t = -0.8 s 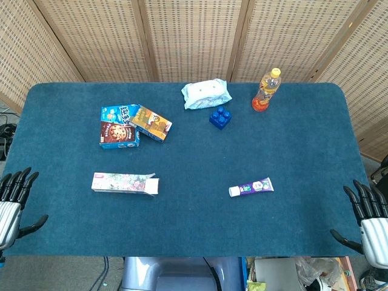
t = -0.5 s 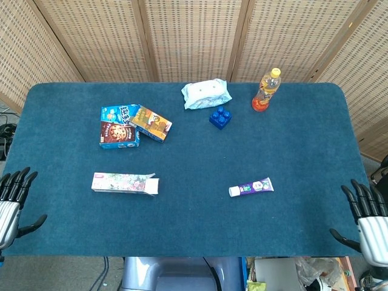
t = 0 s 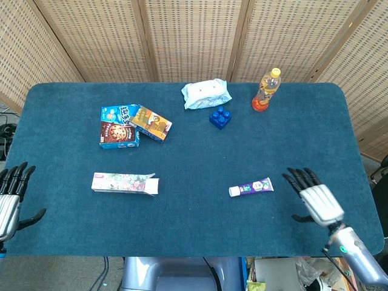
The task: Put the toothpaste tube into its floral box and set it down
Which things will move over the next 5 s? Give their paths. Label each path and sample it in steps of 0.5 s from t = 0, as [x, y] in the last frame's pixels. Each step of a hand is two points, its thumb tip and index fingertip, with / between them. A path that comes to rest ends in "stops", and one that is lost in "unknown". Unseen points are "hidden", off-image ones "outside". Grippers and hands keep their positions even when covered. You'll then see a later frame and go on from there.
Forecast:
purple toothpaste tube: [252, 187] [252, 187] [252, 187] [251, 186] [254, 186] [264, 184] [271, 183] [273, 182] [271, 174] [265, 160] [260, 154]
floral toothpaste box: [124, 183] [124, 183] [124, 183] [124, 183] [124, 183] [124, 183] [124, 183] [130, 183] [151, 174] [183, 166] [203, 165]
left robot hand: [45, 209]/[35, 166] [44, 207]/[34, 164] [44, 205]/[33, 162] [44, 203]/[33, 161] [46, 202]/[37, 159] [84, 195]/[95, 157] [113, 197]/[130, 163] [123, 195]/[135, 168] [145, 187]/[153, 161] [178, 179]/[184, 152] [197, 179]/[204, 151]
right robot hand: [292, 216]/[283, 175] [271, 208]/[261, 176] [260, 201]/[251, 176] [255, 195]/[248, 177] [256, 191]/[251, 177] [265, 189]/[261, 176] [272, 188]/[268, 174] [274, 187]/[269, 173] [273, 179]/[266, 165] [266, 166]/[256, 152] [258, 161]/[247, 148]

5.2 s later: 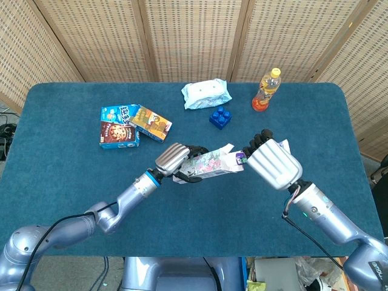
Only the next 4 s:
purple toothpaste tube: [258, 155] [261, 158] [255, 163] [252, 162] hidden hidden hidden hidden hidden
floral toothpaste box: [207, 165] [216, 166] [219, 166] [220, 166] [215, 164] [188, 168] [164, 179] [165, 183] [165, 184]
left robot hand: [202, 179]/[209, 152] [212, 181]/[219, 152] [215, 182]/[222, 153] [217, 182]/[223, 152] [211, 178]/[217, 150] [181, 180]/[192, 154] [152, 187]/[166, 160] [144, 185]/[158, 152] [99, 190]/[102, 150]
right robot hand: [255, 162]/[244, 150] [255, 165]/[244, 156] [248, 169]/[236, 165] [257, 162]/[228, 153] [284, 155]/[241, 125] [312, 168]/[294, 123] [327, 186]/[320, 144] [325, 198]/[321, 157] [323, 212]/[323, 171]

